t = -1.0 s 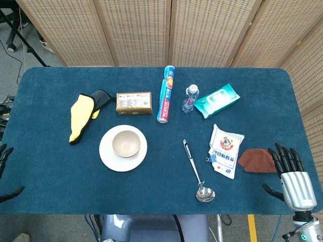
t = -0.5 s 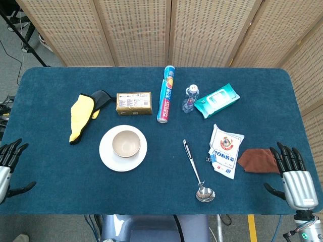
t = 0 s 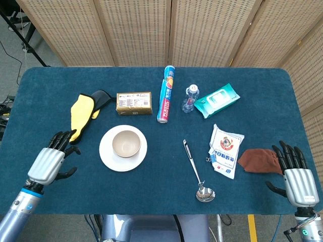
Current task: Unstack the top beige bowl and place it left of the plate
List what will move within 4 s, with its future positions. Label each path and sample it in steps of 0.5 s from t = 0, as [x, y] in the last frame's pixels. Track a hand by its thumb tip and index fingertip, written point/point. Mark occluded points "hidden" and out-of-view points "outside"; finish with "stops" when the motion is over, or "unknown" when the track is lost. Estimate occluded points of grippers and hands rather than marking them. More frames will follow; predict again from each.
beige bowl: [126, 144] [126, 144] [126, 144] [126, 144] [127, 143] [123, 138] [105, 134] [84, 140] [81, 147]
left robot hand: [76, 168]/[80, 154] [105, 161]/[108, 152] [116, 158]/[119, 151] [119, 158]/[121, 152] [119, 156]/[121, 152] [115, 151]/[116, 149] [97, 149]/[98, 147] [78, 155]/[79, 147] [73, 164]/[73, 140]
right robot hand: [266, 182]/[273, 146] [269, 181]/[277, 144] [270, 180]/[279, 143] [271, 180]/[280, 143] [272, 179]/[281, 142] [271, 179]/[280, 142] [270, 180]/[279, 143] stops

